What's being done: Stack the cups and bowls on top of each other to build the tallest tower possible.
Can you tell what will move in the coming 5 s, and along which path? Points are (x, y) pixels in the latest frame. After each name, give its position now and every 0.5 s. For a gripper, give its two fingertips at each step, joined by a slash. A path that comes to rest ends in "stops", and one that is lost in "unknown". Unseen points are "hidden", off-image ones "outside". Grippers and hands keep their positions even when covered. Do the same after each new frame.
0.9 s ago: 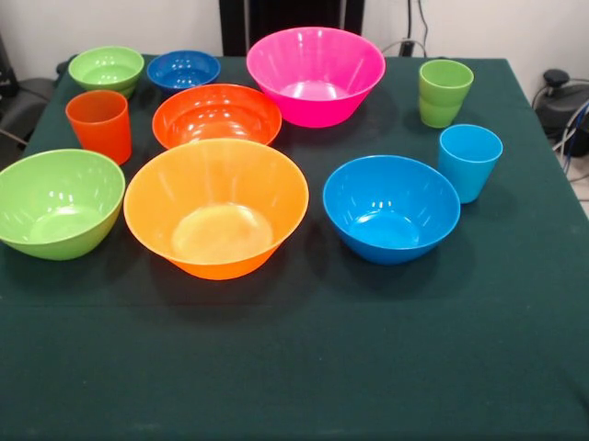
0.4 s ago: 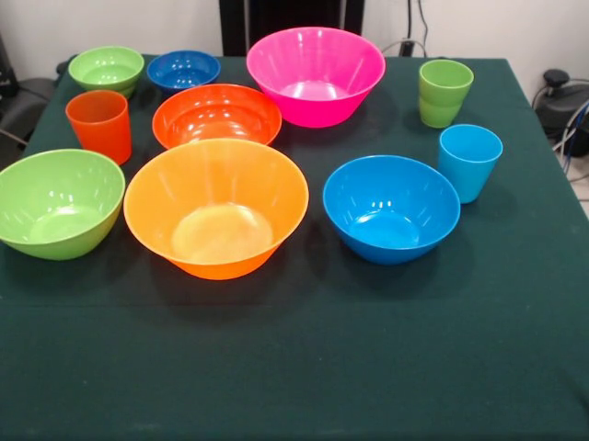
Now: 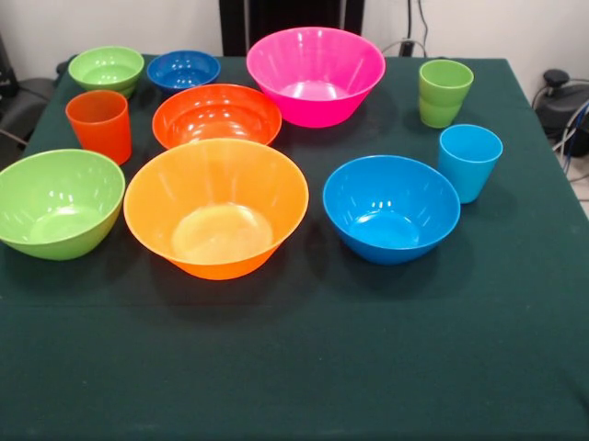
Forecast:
gripper: outside outside outside outside outside (193, 21)/(175, 29) (199, 59)/(181, 66) (197, 74)/(179, 79) (190, 69)/(171, 73) (175, 52)/(155, 55) (166, 39)/(145, 42)

